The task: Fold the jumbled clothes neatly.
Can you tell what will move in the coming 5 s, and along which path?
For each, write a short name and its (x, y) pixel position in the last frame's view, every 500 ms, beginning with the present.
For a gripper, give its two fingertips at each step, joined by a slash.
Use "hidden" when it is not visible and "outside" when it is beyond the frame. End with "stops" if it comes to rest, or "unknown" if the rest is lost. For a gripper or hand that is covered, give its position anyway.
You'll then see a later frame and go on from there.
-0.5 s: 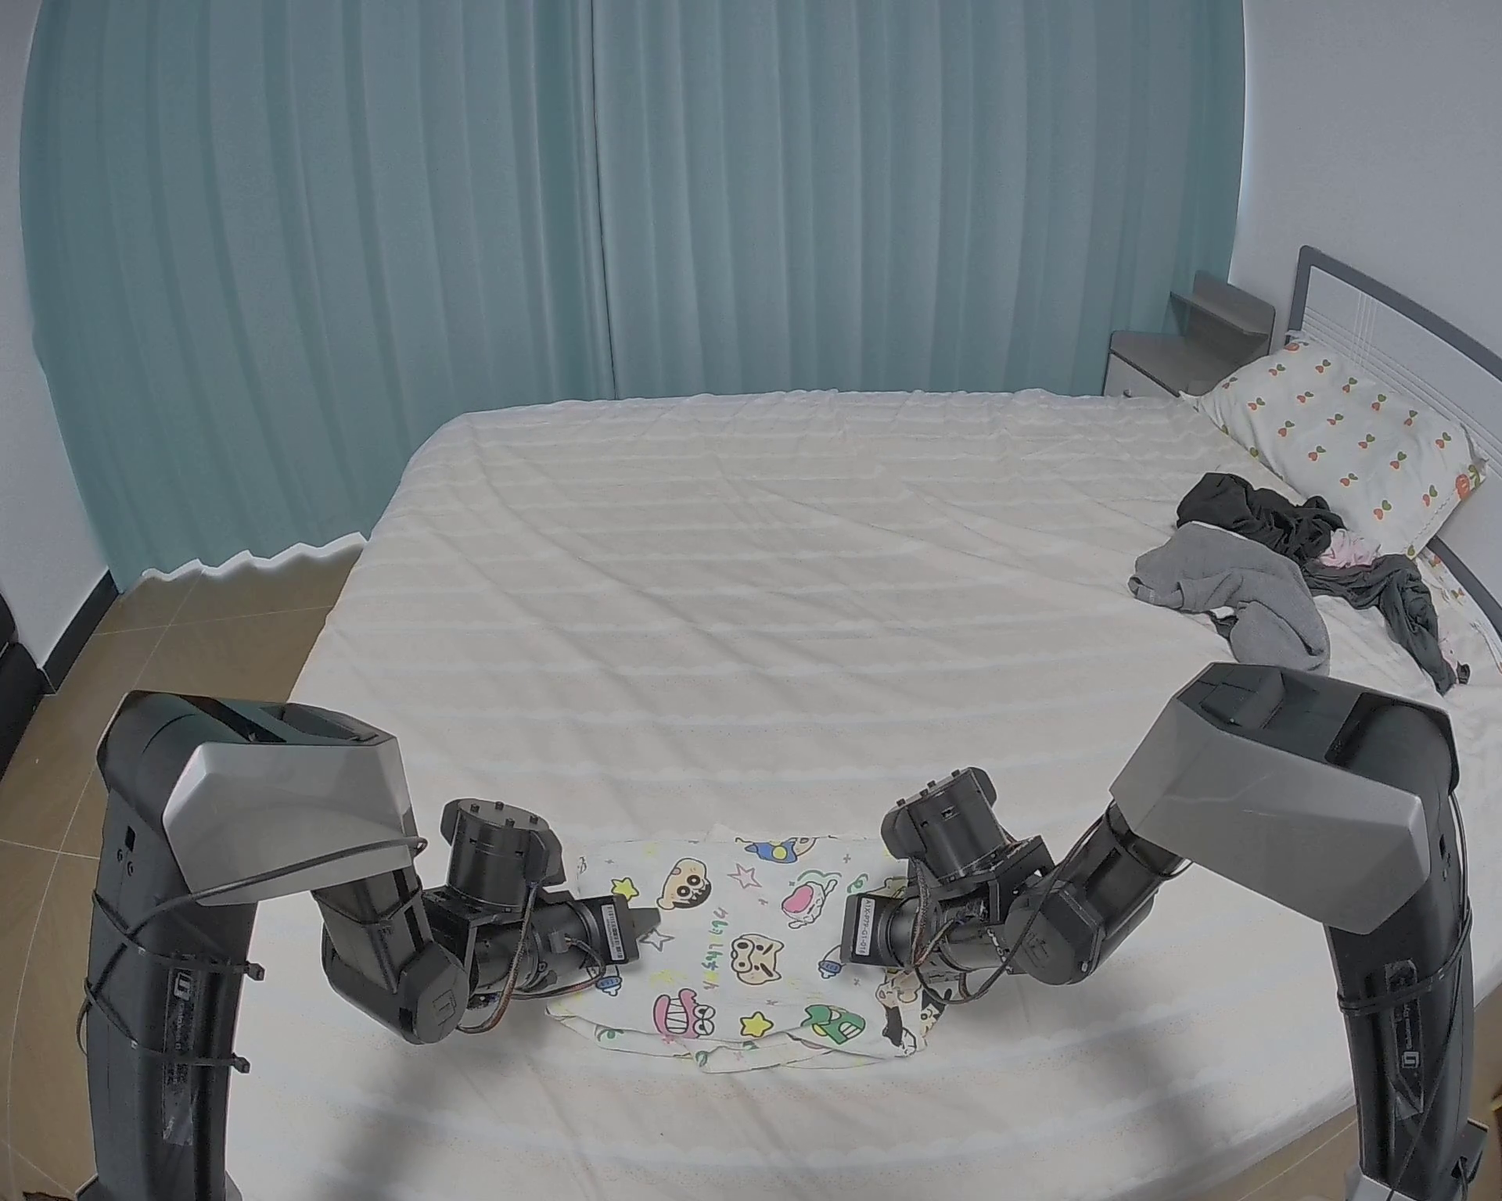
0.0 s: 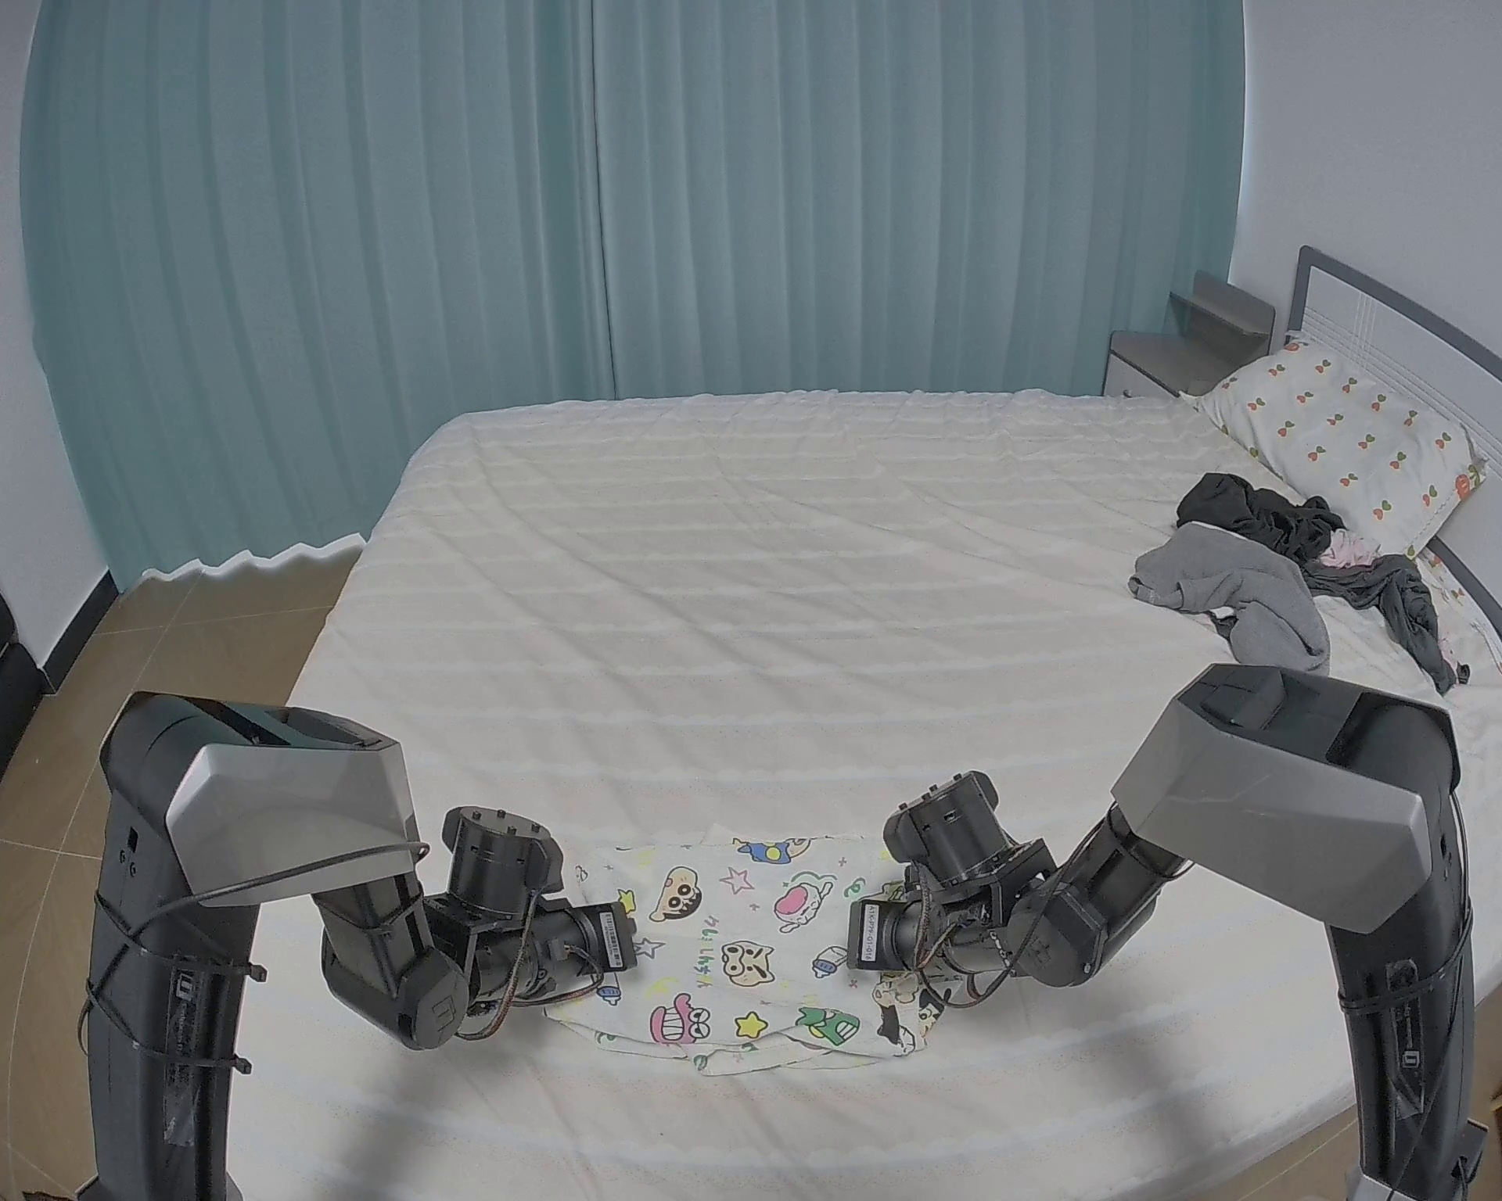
robot's left gripper: (615, 925)/(623, 924) (615, 927)/(623, 926) (615, 927)/(623, 926) (615, 927)/(624, 926) (615, 936)/(623, 935) (617, 924)/(625, 922) (621, 923)/(630, 922) (626, 923)/(635, 921) (634, 929)/(643, 927) stops
robot's right gripper: (858, 938)/(887, 940) (866, 924)/(969, 922) (867, 929)/(968, 925) (836, 940)/(934, 937) (865, 940)/(872, 941) (863, 930)/(870, 931) (867, 918)/(874, 919) (871, 918)/(879, 919) (877, 918)/(885, 919) stops

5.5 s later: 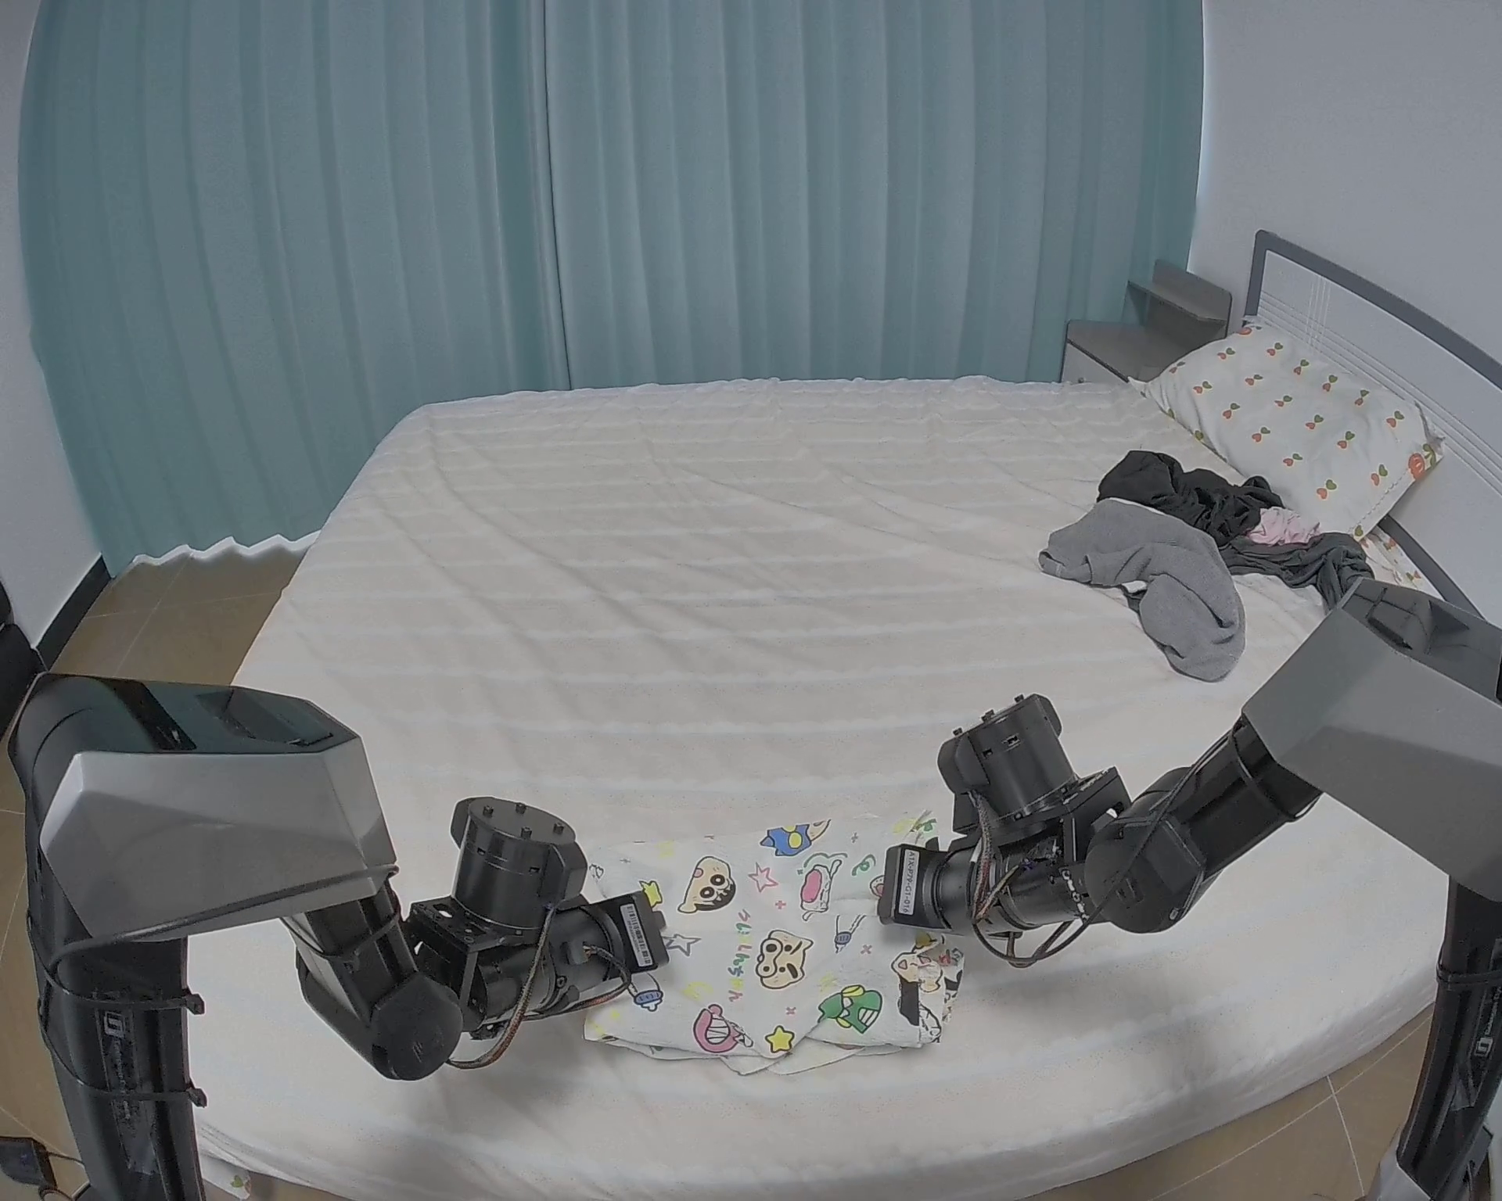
white cartoon-print garment: (774, 943) (789, 950) (800, 948) (810, 950) (814, 959) (807, 971) stops
robot's left gripper: (648, 924)/(657, 922) (662, 919)/(671, 916) (684, 918)/(693, 916) (696, 921)/(705, 918) (698, 933)/(707, 931) (620, 961)/(723, 940) (554, 1012)/(663, 1010) (532, 957)/(642, 938) (403, 868)/(525, 840) (159, 870)/(268, 848) outside/(80, 944)
robot's right gripper: (886, 904)/(893, 905) (896, 901)/(904, 902) (906, 898)/(914, 899) (910, 897)/(917, 899) (908, 905)/(916, 906) (880, 937)/(975, 943) (951, 1004)/(1057, 986) (995, 915)/(1104, 909) (1186, 842)/(1292, 827) (1417, 867)/(1499, 840) (1447, 959)/outside

